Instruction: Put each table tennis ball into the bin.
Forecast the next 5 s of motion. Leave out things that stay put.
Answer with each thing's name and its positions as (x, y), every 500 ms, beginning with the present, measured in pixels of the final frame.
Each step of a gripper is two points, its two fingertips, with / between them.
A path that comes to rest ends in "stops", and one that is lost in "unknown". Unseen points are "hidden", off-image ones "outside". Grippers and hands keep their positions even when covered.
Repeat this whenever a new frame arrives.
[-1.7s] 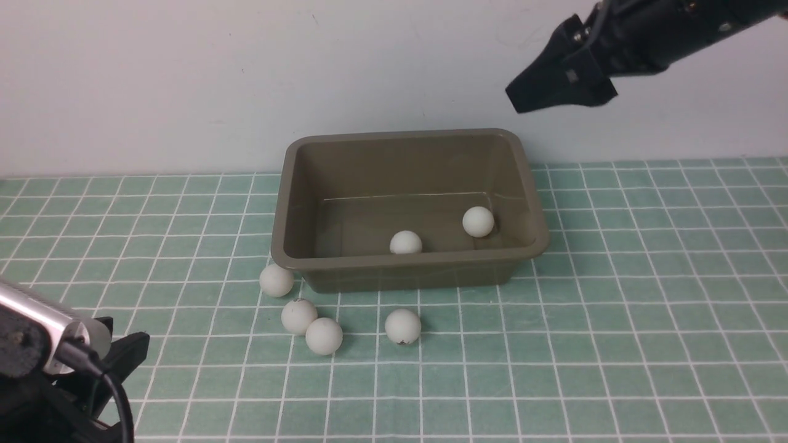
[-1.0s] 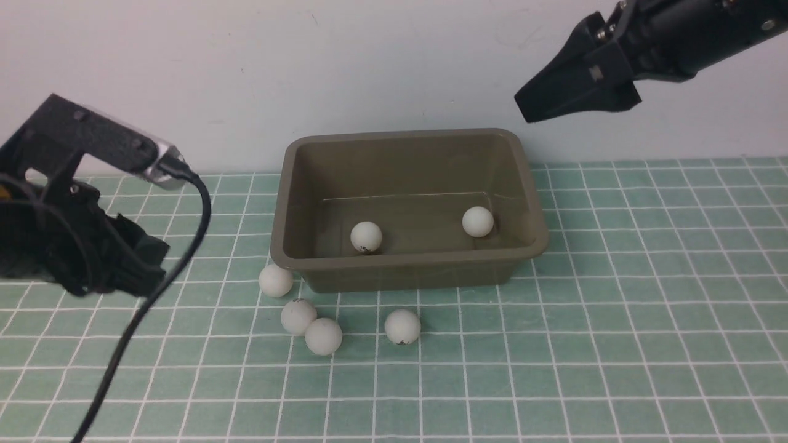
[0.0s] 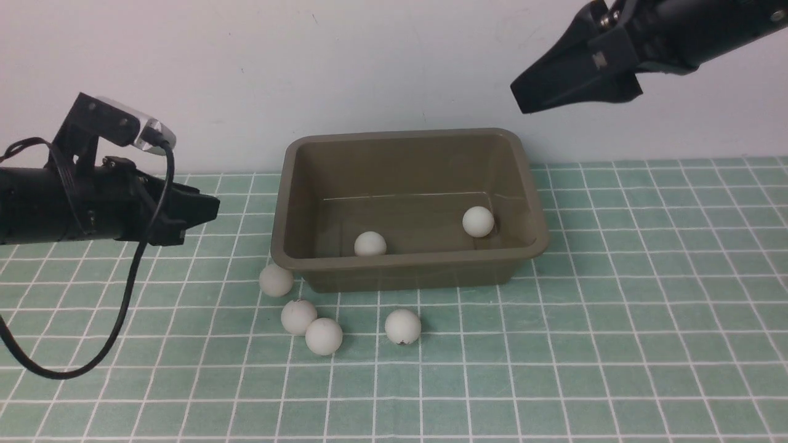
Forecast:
white table tennis ball: (276, 279) (276, 279) (276, 279) (276, 279) (276, 279) (269, 268) (237, 209) (290, 201) (342, 249) (387, 241) (414, 241)
white table tennis ball: (369, 246) (389, 246) (406, 243) (412, 241) (410, 243) (401, 245) (393, 245) (392, 245) (398, 244) (432, 239) (457, 234)
robot's left gripper: (196, 214)/(216, 226) (178, 223)/(212, 235) (201, 243)/(230, 258) (236, 253)/(260, 278) (273, 250)/(289, 282) (284, 264)/(299, 288) (232, 196)/(248, 214) (310, 191)/(323, 210) (241, 215)/(263, 224) (264, 310)/(281, 321) (303, 279)/(317, 299)

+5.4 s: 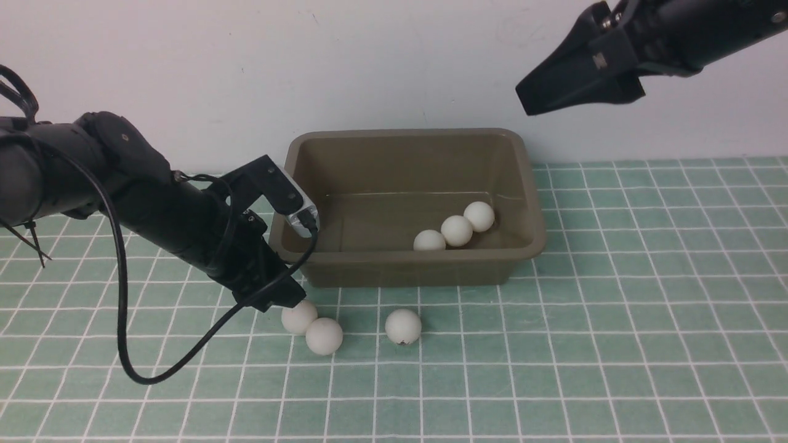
white table tennis ball: (430, 245) (427, 247) (417, 241) (415, 241) (413, 240) (417, 239) (422, 237) (418, 239) (412, 242) stops
white table tennis ball: (299, 316) (299, 316) (280, 321) (311, 293) (343, 265) (419, 261) (492, 259) stops
white table tennis ball: (324, 336) (324, 336) (347, 336) (337, 338) (328, 341) (324, 342) (324, 342) (325, 344) (313, 354) (238, 397) (157, 428)
robot's left gripper: (308, 300)/(327, 321) (298, 325)/(311, 343) (313, 211)/(329, 229) (307, 174)/(334, 194) (214, 252)/(251, 260) (325, 317)/(362, 332) (336, 325)/(365, 337) (348, 334)/(357, 339) (268, 327)/(308, 342) (125, 420)/(172, 439) (82, 429)/(129, 442)

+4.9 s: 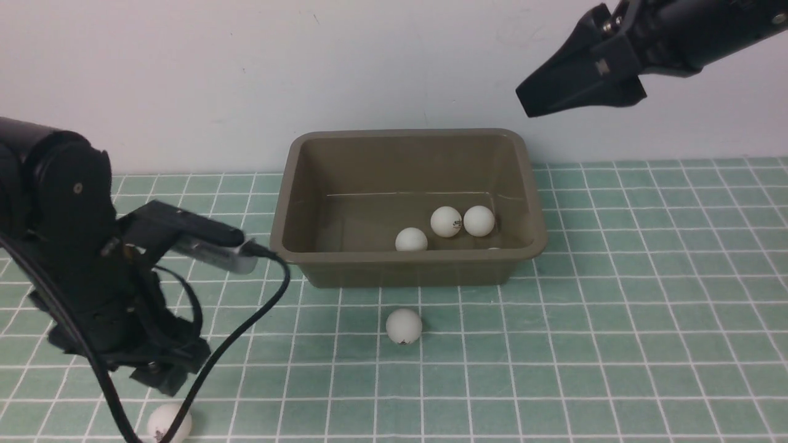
white table tennis ball: (169, 425) (108, 442) (53, 442) (69, 394) (92, 332) (231, 221) (332, 228) (335, 252) (342, 265) (351, 265) hidden
robot's left gripper: (94, 422)/(140, 438) outside (99, 411)/(132, 416) (247, 164)/(273, 167) (339, 198)/(359, 204) (344, 191)/(369, 203) (263, 167)/(293, 177) (251, 204)/(273, 207) (302, 313)/(320, 313) (388, 367)/(405, 372) (441, 356)/(460, 369)

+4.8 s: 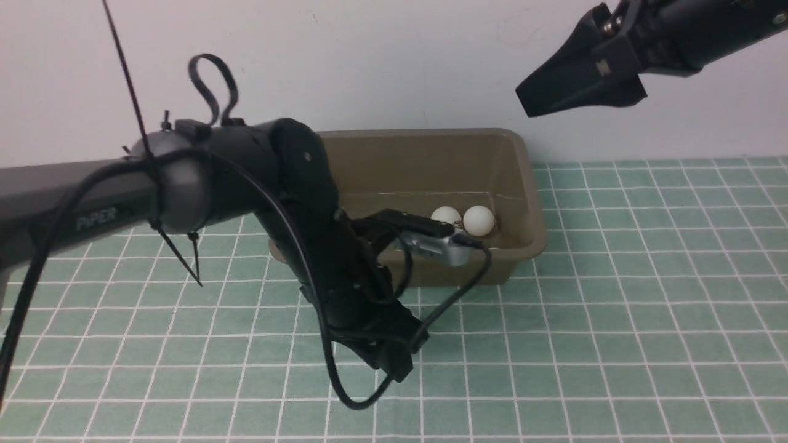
white table tennis ball: hidden hidden hidden (502, 299) (508, 305) (514, 311) (518, 315) (519, 314) (512, 315) stops
robot's left gripper: (419, 368)/(438, 378) (448, 345)/(473, 365) (435, 328)/(471, 355) (423, 325)/(461, 349) (471, 269)/(514, 295) (449, 204)/(493, 238) (366, 179)/(410, 220) (343, 187)/(385, 234) (341, 191)/(383, 238) stops
robot's right gripper: (552, 93)/(580, 74) (552, 93)/(580, 74) (552, 93)/(580, 74) (556, 96)/(584, 75) (650, 124)/(688, 101) (581, 240)/(610, 226) (549, 265)/(577, 255) (526, 298)/(552, 287) (525, 321)/(552, 307) (511, 317)/(540, 301) (518, 313)/(547, 298)

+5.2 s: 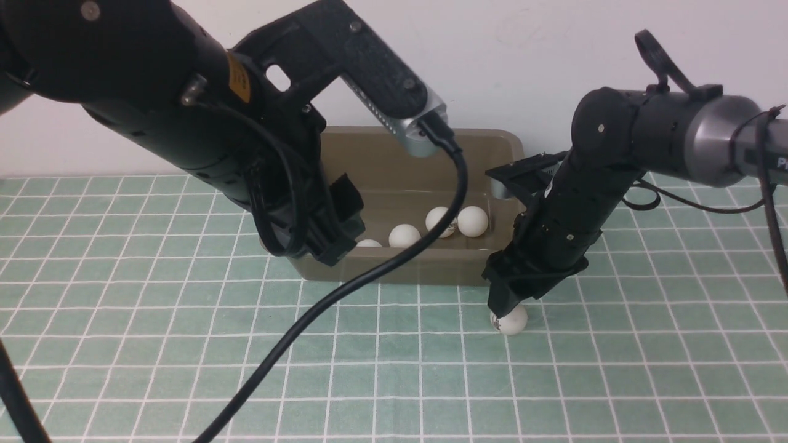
white table tennis ball: (508, 316) (508, 316) (508, 316) (508, 316) (508, 316) (508, 316) hidden hidden (563, 224) hidden (454, 241)
robot's left gripper: (332, 186)/(374, 234) (332, 186)/(374, 234) (332, 184)/(373, 232) (335, 177)/(377, 225) (337, 173)/(379, 220) (338, 171)/(380, 218) (338, 171)/(380, 218) (338, 171)/(381, 217) (340, 166)/(383, 212) (342, 164)/(387, 209) (293, 133)/(346, 163)
robot's right gripper: (517, 313)/(547, 298) (523, 317)/(558, 298) (550, 229)/(590, 203) (648, 209)/(697, 171) (560, 292)/(604, 270) (515, 303)/(554, 285) (511, 326)/(548, 309) (507, 334)/(542, 319) (555, 310)/(580, 299) (507, 175)/(531, 168) (479, 175)/(509, 168)

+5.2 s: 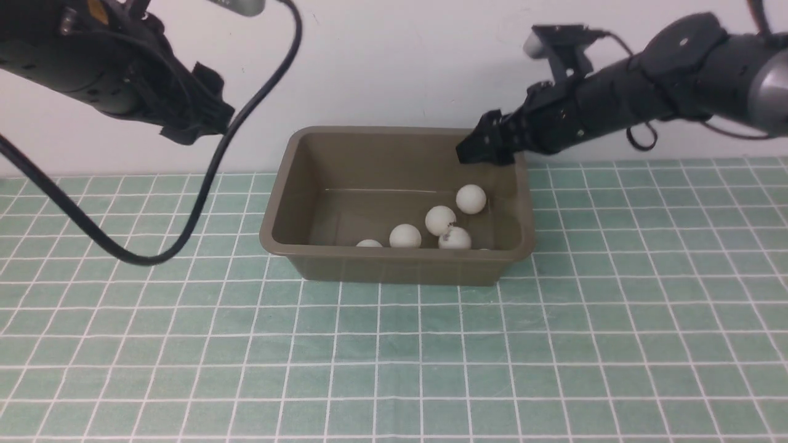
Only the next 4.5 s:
white table tennis ball: (405, 239) (385, 232) (370, 227) (370, 227) (370, 228) (375, 229) stops
white table tennis ball: (454, 241) (422, 241) (395, 240) (396, 240) (396, 240) (402, 240) (409, 240) stops
white table tennis ball: (440, 220) (420, 211) (405, 205) (404, 207) (403, 210) (411, 214) (421, 218) (426, 222) stops
white table tennis ball: (470, 198) (450, 197) (434, 196) stops
robot's left gripper: (201, 102)/(256, 124) (246, 115)/(286, 132) (263, 92)/(302, 110) (277, 114)/(313, 132) (285, 106)/(321, 121) (301, 75)/(338, 87) (321, 32)/(356, 31) outside (240, 6)/(282, 30) (9, 123)/(79, 141)
robot's right gripper: (477, 168)/(514, 159) outside outside outside outside outside outside outside stops

